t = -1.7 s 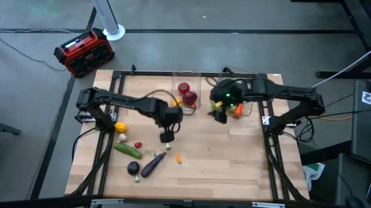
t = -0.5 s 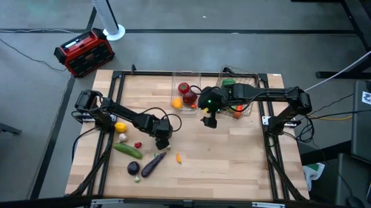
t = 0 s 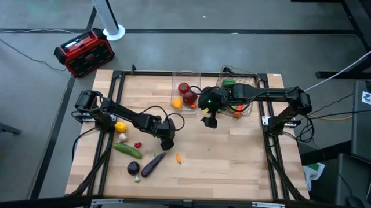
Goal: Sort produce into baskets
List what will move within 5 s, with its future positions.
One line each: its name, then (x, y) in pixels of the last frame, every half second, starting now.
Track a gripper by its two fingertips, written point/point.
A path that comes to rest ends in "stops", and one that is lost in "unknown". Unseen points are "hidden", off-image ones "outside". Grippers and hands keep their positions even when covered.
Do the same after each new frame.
robot's left gripper: (169, 134)/(170, 136) (187, 131)/(189, 134) (189, 116)/(190, 118) (190, 112)/(190, 115) (190, 111)/(190, 115) (190, 111)/(190, 115) (190, 114)/(190, 117) (188, 114)/(189, 122) (184, 118)/(185, 125) (179, 124)/(180, 131) (178, 136)/(177, 143)
robot's right gripper: (201, 120)/(203, 105) (197, 119)/(197, 104) (190, 124)/(188, 107) (188, 124)/(187, 106) (187, 122)/(186, 107) (187, 119)/(186, 110) (187, 118)/(186, 112) (191, 117)/(190, 112) (216, 106)/(216, 100) (223, 99)/(224, 94) (224, 99)/(225, 94)

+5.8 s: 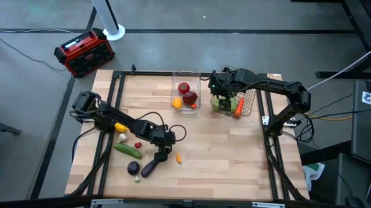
robot's left gripper: (171, 144)/(171, 151) (169, 145)/(169, 149) (171, 146)/(171, 148) (188, 137)/(188, 140) (198, 136)/(198, 139) (201, 134)/(201, 137) (199, 131)/(199, 135) (200, 132)/(199, 135) (199, 131)/(198, 134) (199, 126)/(198, 134) (198, 125)/(198, 134)
robot's right gripper: (222, 101)/(224, 90) (217, 100)/(219, 90) (207, 106)/(209, 96) (204, 120)/(202, 109) (204, 134)/(199, 122) (204, 137)/(199, 125) (199, 138)/(196, 126) (197, 139)/(193, 127) (197, 137)/(194, 130) (196, 134)/(194, 128) (206, 123)/(205, 116)

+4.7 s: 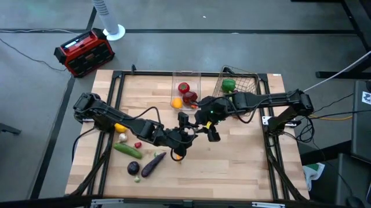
purple eggplant: (152, 165) (152, 165) (152, 165) hidden hidden hidden (158, 165) (167, 154) (182, 136) (197, 118) (200, 118)
robot's left gripper: (199, 125)/(198, 134) (197, 125)/(197, 134) (186, 131)/(185, 140) (162, 147)/(163, 155) (151, 160)/(153, 168) (152, 164)/(155, 171) (153, 164)/(155, 169) (166, 158)/(168, 164) (184, 126)/(186, 133) (193, 115)/(195, 122) (199, 114)/(201, 121)
robot's right gripper: (197, 134)/(195, 128) (216, 111)/(215, 104) (221, 101)/(222, 95) (226, 99)/(228, 91) (225, 101)/(228, 91) (225, 102)/(227, 92) (223, 102)/(226, 92) (211, 110)/(212, 101) (208, 116)/(208, 109) (204, 120)/(205, 112) (203, 126)/(205, 117)

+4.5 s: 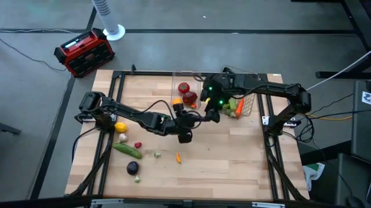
purple eggplant: (197, 118) (200, 118) (202, 116) (203, 111) hidden hidden hidden (230, 96) stops
robot's left gripper: (193, 115)/(195, 122) (199, 114)/(201, 121) (199, 113)/(200, 120) (198, 108)/(201, 118) (195, 109)/(198, 120) (180, 118)/(182, 129) (152, 144)/(154, 154) (136, 161)/(143, 168) (130, 167)/(139, 172) stops
robot's right gripper: (204, 120)/(205, 112) (203, 126)/(205, 117) (203, 121)/(204, 118) (209, 112)/(210, 108) (227, 94)/(229, 90) (235, 85)/(237, 82) (236, 91)/(238, 87) (234, 93)/(239, 85) stops

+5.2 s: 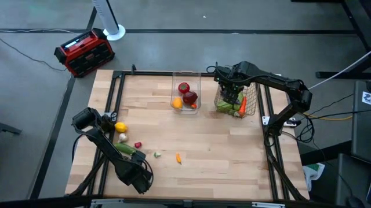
robot's left gripper: (129, 167)/(137, 172) (130, 166)/(137, 170) (139, 160)/(145, 165) (174, 146)/(178, 152) (211, 112)/(214, 118) (221, 94)/(225, 99) (224, 95)/(227, 101) (224, 96)/(227, 102) (222, 96)/(227, 105) (220, 97)/(225, 107) (194, 119)/(195, 131)
robot's right gripper: (232, 95)/(237, 86) (232, 95)/(236, 86) (230, 94)/(235, 85) (230, 94)/(235, 85) (230, 92)/(235, 84) (226, 80)/(232, 71) stops

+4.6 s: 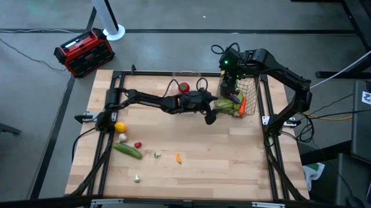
robot's left gripper: (219, 99)/(223, 110) (185, 124)/(185, 136) (158, 146)/(159, 159) (155, 150)/(157, 162) (157, 149)/(158, 157) (157, 150)/(158, 157) (156, 152)/(157, 158) (160, 152)/(160, 155) (176, 137)/(177, 141) (188, 133)/(189, 137) (191, 133)/(192, 137)
robot's right gripper: (226, 80)/(232, 71) (226, 80)/(232, 71) (216, 88)/(221, 80) (209, 98)/(211, 89) (208, 105)/(210, 95) (206, 117)/(207, 106) (195, 137)/(195, 127) (190, 139)/(191, 129) (190, 142)/(190, 131) (190, 140)/(191, 130) (192, 139)/(193, 129)

